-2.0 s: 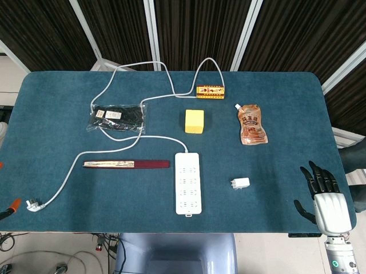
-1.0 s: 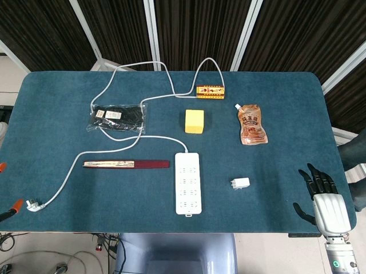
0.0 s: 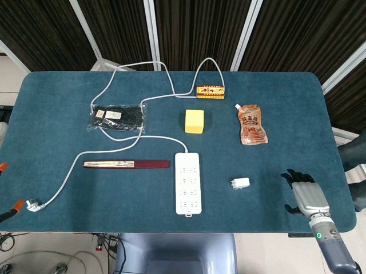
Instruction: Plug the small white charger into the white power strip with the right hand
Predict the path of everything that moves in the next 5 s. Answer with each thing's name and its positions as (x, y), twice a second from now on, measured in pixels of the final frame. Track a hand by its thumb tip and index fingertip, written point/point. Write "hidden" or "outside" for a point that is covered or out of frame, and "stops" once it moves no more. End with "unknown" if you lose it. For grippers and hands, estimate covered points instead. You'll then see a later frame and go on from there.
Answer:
small white charger: (240, 183) (240, 183) (240, 183) (240, 183) (240, 183) (238, 184) (234, 185) (230, 184) stops
right robot hand: (286, 205)/(281, 175) (274, 207)/(269, 178) (269, 208)/(262, 179) (265, 210)/(257, 180) (261, 211)/(253, 182) (257, 212)/(249, 183) (252, 215)/(242, 186) (247, 214)/(235, 185) (245, 211)/(233, 182) (242, 201)/(234, 171) (234, 195)/(232, 171)

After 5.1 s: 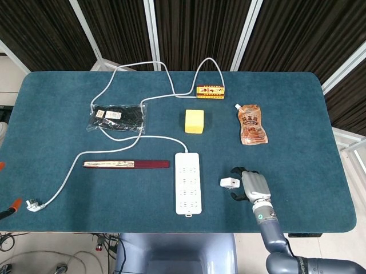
small white charger: (229, 183) (229, 183) (229, 183) (229, 182) (228, 182) (223, 181) (216, 178) (203, 171) (197, 165) stops
right robot hand: (232, 194)/(232, 171) (230, 190)/(231, 175) (227, 190)/(228, 175) (227, 187)/(229, 175) (226, 187)/(227, 174) (221, 186)/(222, 173) (214, 183)/(215, 170) (201, 177)/(200, 164) (194, 172)/(193, 159) stops

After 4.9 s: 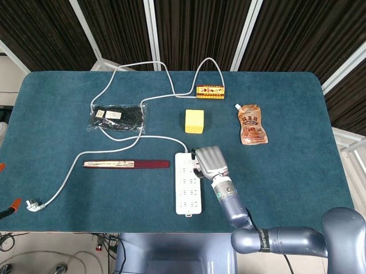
robot's right hand: (202, 162) (204, 162) (204, 162) (202, 163) (202, 163) (202, 164) (201, 164) (199, 165) (199, 166) (197, 168) (197, 169)

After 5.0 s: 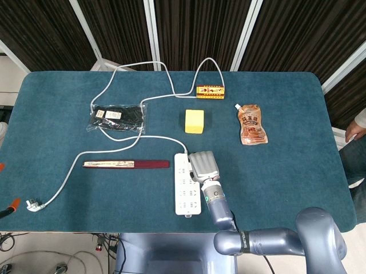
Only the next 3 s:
right robot hand: (191, 174)/(190, 162) (191, 175)/(189, 162) (190, 176)/(188, 163) (192, 180)/(189, 164) (198, 185)/(191, 155) (199, 179)/(195, 140) (226, 176)/(224, 132)

